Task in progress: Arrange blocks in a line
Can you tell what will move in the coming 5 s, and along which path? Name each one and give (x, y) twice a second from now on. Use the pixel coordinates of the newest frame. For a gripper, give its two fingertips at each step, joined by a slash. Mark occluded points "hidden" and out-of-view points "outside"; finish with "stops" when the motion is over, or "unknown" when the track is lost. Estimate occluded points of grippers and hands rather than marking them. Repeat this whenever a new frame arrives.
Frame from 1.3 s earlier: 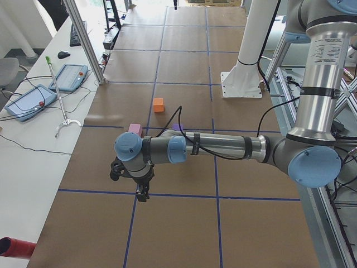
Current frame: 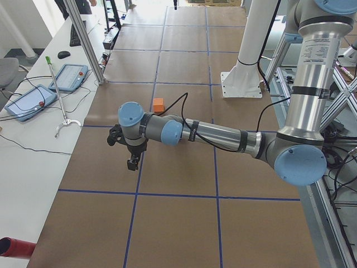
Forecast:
robot's left gripper: (136, 169)/(144, 152) (140, 127)/(146, 114) (147, 107)/(153, 95) (156, 98)/(160, 87) (160, 101)/(161, 90) (160, 105)/(161, 94) (159, 107)/(160, 96) (158, 108)/(159, 99) (159, 111)/(160, 101) (159, 110)/(160, 104) (153, 104)/(154, 97)

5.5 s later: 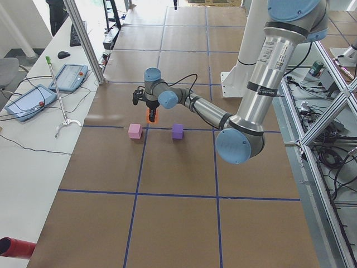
orange block: (152, 116) (153, 121) (153, 126) (154, 131) (156, 131) stops
robot's left gripper: (153, 122)/(154, 115) (155, 130)/(156, 123) (155, 135)/(156, 128) (155, 137)/(156, 130) (157, 136)/(158, 129) (158, 137)/(158, 130) (158, 137)/(158, 130) (158, 139)/(159, 131) (157, 139)/(159, 127) (155, 133)/(157, 121) (149, 127)/(149, 114)

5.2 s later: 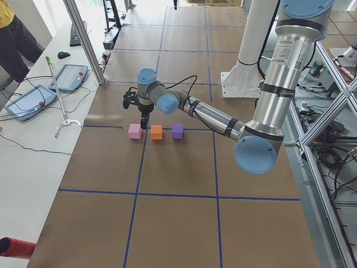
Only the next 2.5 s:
robot's left gripper: (144, 129)/(147, 116) (129, 161)/(135, 145) (130, 184)/(135, 166) (139, 195)/(143, 175) stops

